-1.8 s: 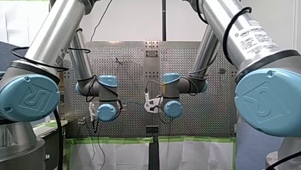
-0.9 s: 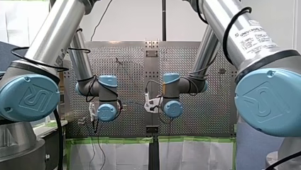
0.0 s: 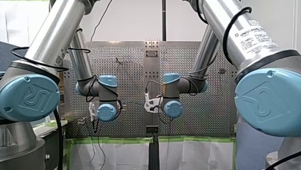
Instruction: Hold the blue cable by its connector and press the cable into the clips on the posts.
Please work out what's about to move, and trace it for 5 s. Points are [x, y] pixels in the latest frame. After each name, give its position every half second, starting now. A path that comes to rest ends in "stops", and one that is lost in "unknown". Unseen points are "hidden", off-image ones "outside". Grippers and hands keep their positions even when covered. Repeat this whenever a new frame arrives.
blue cable: [103, 125] [103, 125] [103, 125] [103, 125] [102, 126] [101, 130] [101, 131] [101, 131] [100, 128] [100, 124] [100, 121]
robot's left gripper: [118, 104] [118, 104] [118, 104] [118, 104] [117, 105] [115, 111] [115, 111] [115, 111] [115, 107] [117, 93] [117, 80]
robot's right gripper: [160, 101] [160, 101] [160, 101] [160, 101] [160, 101] [160, 101] [163, 109] [165, 117] [162, 108] [158, 98] [157, 92]

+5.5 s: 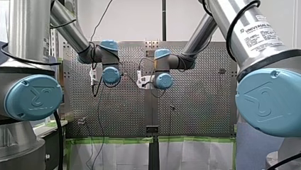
blue cable: [100, 118] [96, 115] [95, 112] [94, 109] [94, 107] [96, 106] [96, 106] [96, 106] [96, 105] [98, 104] [98, 103]
robot's left gripper: [117, 73] [113, 74] [112, 72] [110, 68] [109, 65] [110, 62] [111, 62] [110, 60] [109, 62] stops
robot's right gripper: [150, 82] [146, 76] [141, 70] [141, 64] [143, 62] [143, 59] [141, 60] [140, 61] [141, 61] [144, 63] [146, 63]

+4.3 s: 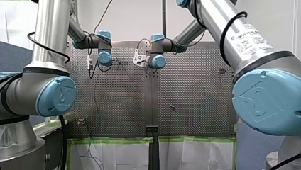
blue cable: [97, 105] [98, 104] [98, 103] [99, 102] [99, 102] [101, 103] [104, 104] [106, 103] stops
robot's left gripper: [109, 61] [109, 63] [108, 63] [106, 62] [105, 65] [112, 60] [110, 68] [112, 60] [117, 59] stops
robot's right gripper: [143, 63] [145, 63] [148, 63] [150, 63] [152, 63] [152, 64] [151, 64] [153, 64] [155, 65] stops

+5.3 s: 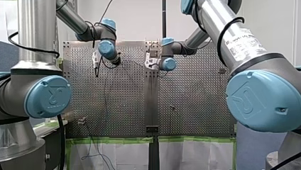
blue cable: [106, 103] [106, 104] [106, 103] [106, 103] [107, 103] [107, 103] [108, 102] [109, 101] [108, 99] [107, 97] [106, 94]
robot's left gripper: [118, 60] [121, 60] [125, 58] [127, 58] [128, 61] [126, 60] [126, 58] [128, 56] [131, 62] [136, 69] [143, 79]
robot's right gripper: [154, 65] [153, 65] [153, 66] [153, 66] [153, 66] [153, 66] [153, 66] [154, 67] [159, 75] [163, 83] [167, 84]

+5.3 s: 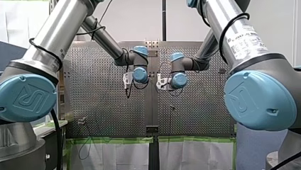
blue cable: [105, 93] [105, 91] [106, 90] [106, 89] [107, 89] [108, 89] [108, 88] stops
robot's left gripper: [146, 79] [152, 86] [153, 98] [152, 106] [152, 116] [155, 117] [162, 113] [163, 111] [166, 108] [168, 108] [168, 111]
robot's right gripper: [170, 87] [176, 94] [182, 97] [183, 98] [185, 103] [187, 105] [191, 106] [192, 106] [193, 105] stops

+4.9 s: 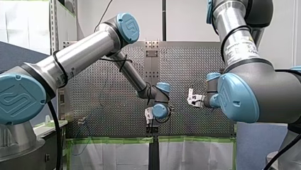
robot's left gripper: [168, 111] [167, 110] [168, 108] [167, 111] [167, 107] [164, 106] [162, 108] [163, 103] [173, 96] [168, 98] [167, 101]

